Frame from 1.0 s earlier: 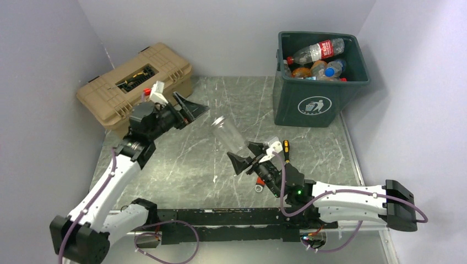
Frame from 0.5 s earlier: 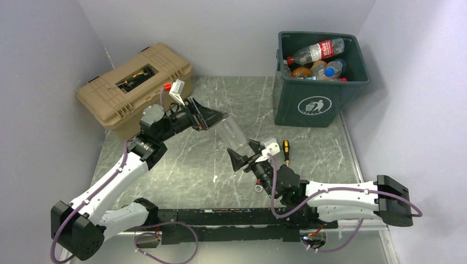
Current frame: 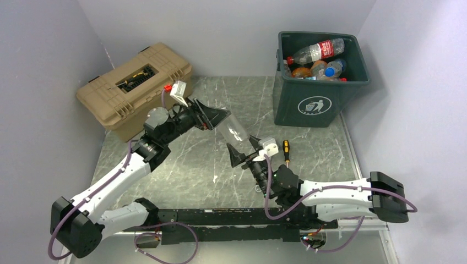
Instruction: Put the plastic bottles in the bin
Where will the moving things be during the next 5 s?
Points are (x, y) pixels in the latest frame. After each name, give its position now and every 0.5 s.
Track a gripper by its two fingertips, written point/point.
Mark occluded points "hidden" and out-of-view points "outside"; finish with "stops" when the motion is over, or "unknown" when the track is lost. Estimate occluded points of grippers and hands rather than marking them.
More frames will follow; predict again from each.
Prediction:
clear plastic jar with silver lid: (234, 131) (236, 125) (231, 124) (228, 125) (225, 125) (225, 126) (228, 126) (300, 56) (341, 38) (347, 41) (322, 45)
clear bottle with blue cap: (334, 69) (334, 69) (334, 69) (334, 69) (334, 69) (334, 69) (334, 69) hidden (333, 69) (331, 70) (319, 71)
robot's left gripper: (220, 110)/(230, 112) (219, 116)/(230, 117) (232, 118)/(237, 119) (233, 114)/(239, 122) (234, 118)/(237, 132) (234, 118)/(235, 135) (230, 115)/(234, 135) (161, 94)/(180, 104) (164, 110)/(189, 113) (162, 116)/(187, 121) (167, 118)/(191, 123)
robot's right gripper: (228, 143)/(246, 134) (231, 140)/(249, 131) (226, 141)/(244, 132) (219, 161)/(236, 140) (235, 155)/(244, 137) (220, 151)/(225, 137) (221, 145)/(223, 136) (277, 63)/(294, 60) (324, 45)/(339, 51) (336, 52)/(349, 59) (312, 49)/(323, 56)

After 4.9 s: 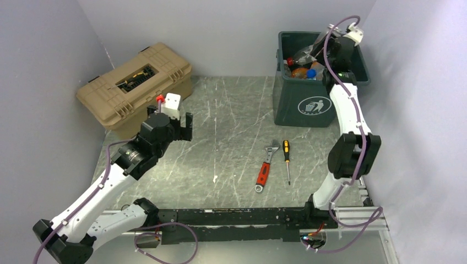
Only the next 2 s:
clear plastic jar with silver lid: (325, 43) (300, 62) (297, 65) stops
robot's right gripper: (315, 47)/(326, 54) (302, 45)/(320, 54) (299, 30)/(322, 39) (276, 98)/(299, 97) (283, 125)/(303, 129)

